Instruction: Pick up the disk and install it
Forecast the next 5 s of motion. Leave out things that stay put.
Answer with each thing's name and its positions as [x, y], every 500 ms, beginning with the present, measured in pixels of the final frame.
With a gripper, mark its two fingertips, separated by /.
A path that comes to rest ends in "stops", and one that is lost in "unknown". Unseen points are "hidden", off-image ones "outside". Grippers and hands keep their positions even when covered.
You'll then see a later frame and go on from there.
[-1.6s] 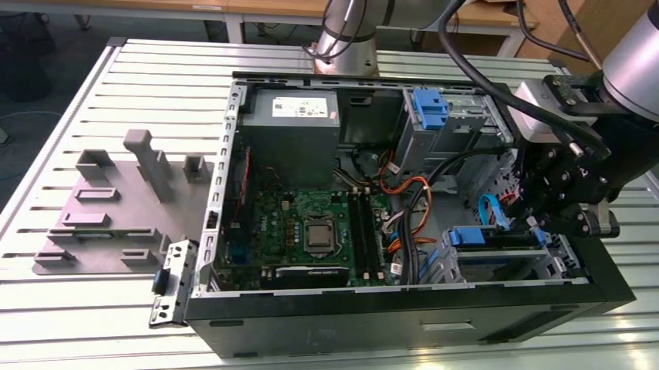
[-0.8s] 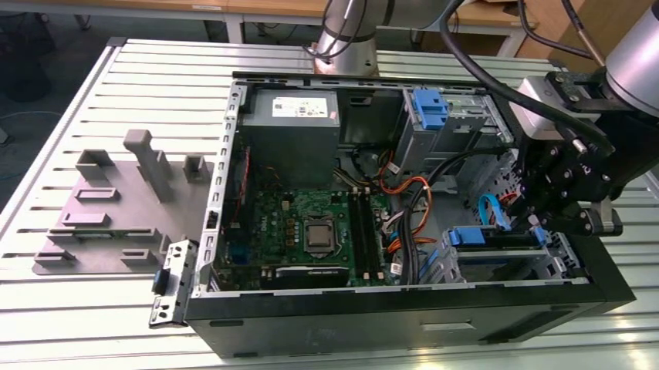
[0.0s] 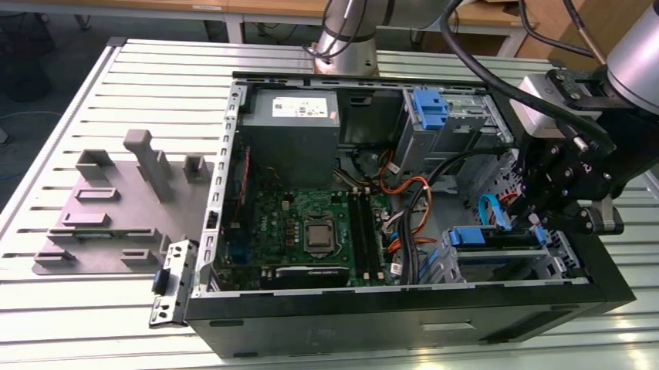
black robot gripper: [509, 210]/[517, 225] [506, 205]/[514, 221] [503, 200]/[511, 216] [501, 196]/[510, 211] [501, 191]/[510, 207] [503, 189]/[512, 205] [505, 187]/[514, 203] [507, 185]/[516, 201] stops

